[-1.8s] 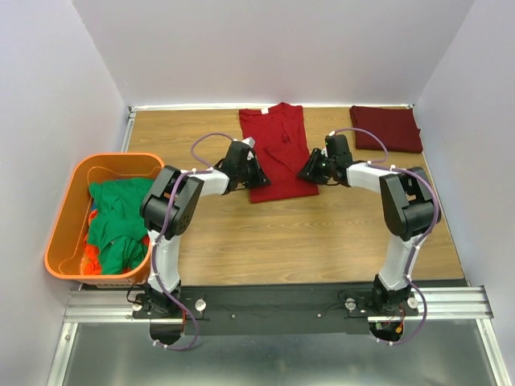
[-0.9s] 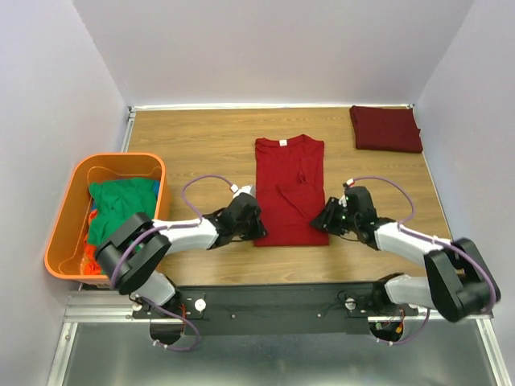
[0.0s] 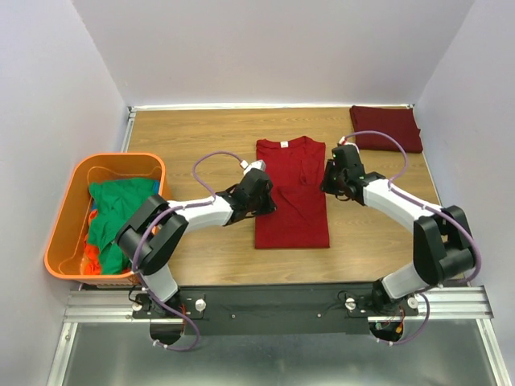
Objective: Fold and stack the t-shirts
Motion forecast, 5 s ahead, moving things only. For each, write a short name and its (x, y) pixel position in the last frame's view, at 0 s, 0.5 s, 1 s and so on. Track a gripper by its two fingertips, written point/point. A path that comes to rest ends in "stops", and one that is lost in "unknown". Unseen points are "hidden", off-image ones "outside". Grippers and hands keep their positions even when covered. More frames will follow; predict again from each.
robot's left gripper: (276, 206)/(276, 206) (278, 209)/(278, 209) (278, 210)/(278, 210) (278, 211)/(278, 211) (277, 212)/(277, 212) (278, 211)/(278, 211) (277, 205)/(277, 205) (304, 187)/(304, 187) (297, 192)/(297, 192) (293, 187)/(293, 187) (288, 176)/(288, 176)
robot's right gripper: (321, 186)/(326, 187) (319, 188)/(323, 188) (320, 190)/(320, 190) (326, 183)/(326, 183) (328, 181)/(328, 181) (330, 181)/(330, 181) (324, 177)/(336, 179) (322, 199)/(327, 200) (323, 219)/(328, 222) (323, 224)/(327, 227) (312, 192)/(317, 194)

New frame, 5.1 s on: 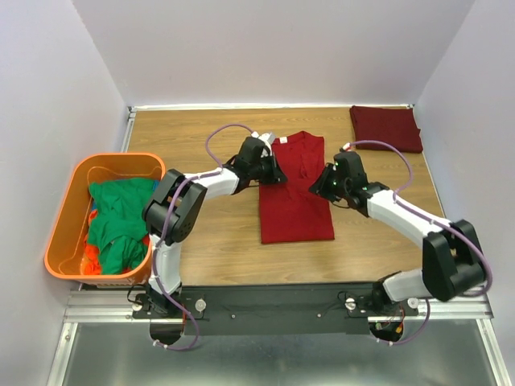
red t-shirt: (294, 189) (294, 188) (286, 192) (285, 198) (284, 204) stops
robot's left gripper: (287, 178)/(287, 178) (286, 178)/(286, 178) (271, 196)/(271, 196) (258, 206)/(258, 206) (238, 215)/(245, 213) (240, 246)/(247, 245) (244, 251)/(250, 250) (244, 252)/(251, 251) (245, 254)/(253, 252) (250, 256)/(253, 256) (252, 251)/(252, 251)
robot's right gripper: (310, 189)/(315, 191) (310, 185)/(314, 186) (303, 189)/(308, 190) (303, 206)/(310, 209) (310, 221)/(319, 226) (313, 253)/(321, 259) (313, 256)/(320, 263) (314, 258)/(317, 261) (316, 257)/(316, 257) (319, 255)/(319, 255) (315, 248)/(315, 248)

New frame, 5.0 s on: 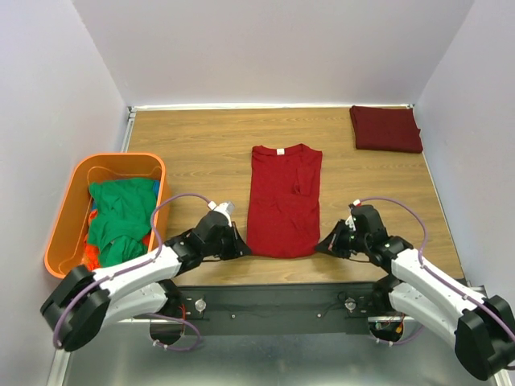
red t-shirt: (285, 202) (281, 206) (281, 204) (283, 197) (283, 189) (280, 186) (277, 182) (278, 183) (280, 184) (281, 187) (282, 191)
robot's left gripper: (251, 251)/(251, 251) (257, 254)/(257, 254) (263, 243)/(263, 243) (261, 207)/(261, 207) (257, 184)/(257, 184) (249, 173)/(249, 173) (244, 169)/(244, 169) (232, 152)/(237, 150) (280, 174)/(281, 174) (284, 197)/(285, 197) (282, 200)/(283, 200)
robot's right gripper: (316, 248)/(316, 248) (319, 243)/(319, 243) (322, 227)/(322, 227) (313, 187)/(313, 187) (312, 159)/(312, 159) (297, 143)/(297, 143) (287, 141)/(291, 143) (293, 137)/(305, 143) (294, 175)/(305, 178) (299, 195)/(309, 199) (307, 193)/(320, 200)

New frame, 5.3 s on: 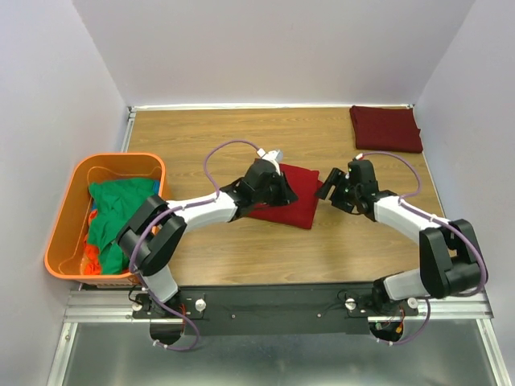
red t-shirt: (283, 195) (283, 196) (283, 196) (285, 190) (300, 168) (330, 137) (341, 124) (350, 121) (360, 118) (366, 113) (374, 111)
robot's left gripper: (295, 197)/(296, 197) (298, 213)/(299, 213) (299, 214)/(299, 214) (301, 200)/(301, 200) (237, 134)/(237, 134) (212, 149)/(213, 149) (205, 161)/(205, 161) (203, 166)/(204, 166) (204, 169)/(204, 169) stops
robot's right gripper: (315, 194)/(331, 203) (308, 197)/(323, 205) (302, 195)/(314, 200) (307, 195)/(307, 195) (320, 167)/(320, 167) (350, 128)/(350, 128) (360, 109)/(360, 109) (366, 102)/(366, 102) (374, 100)/(374, 100) (377, 93)/(377, 93) (385, 89)/(385, 89)

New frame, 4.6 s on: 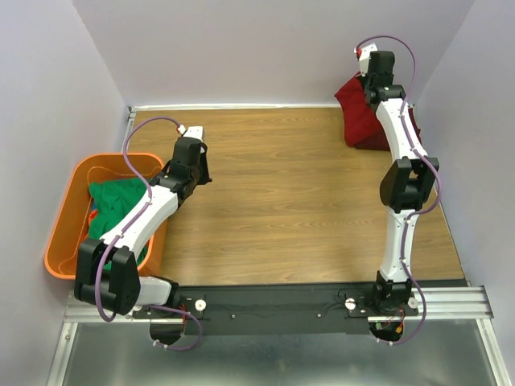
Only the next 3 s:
red t-shirt: (367, 113) (376, 110) (385, 123) stops
robot's left gripper: (204, 172)/(204, 172) (205, 172)/(205, 172) (206, 174)/(206, 174) (208, 172)/(208, 172) (207, 161)/(207, 161) (203, 162)/(204, 162) (202, 164)/(204, 164)
robot's right gripper: (378, 91)/(378, 91) (386, 92)/(386, 92) (386, 105)/(411, 98) (368, 98)/(393, 97) (327, 141)/(348, 147) (337, 158)/(359, 164) (339, 160)/(361, 167)

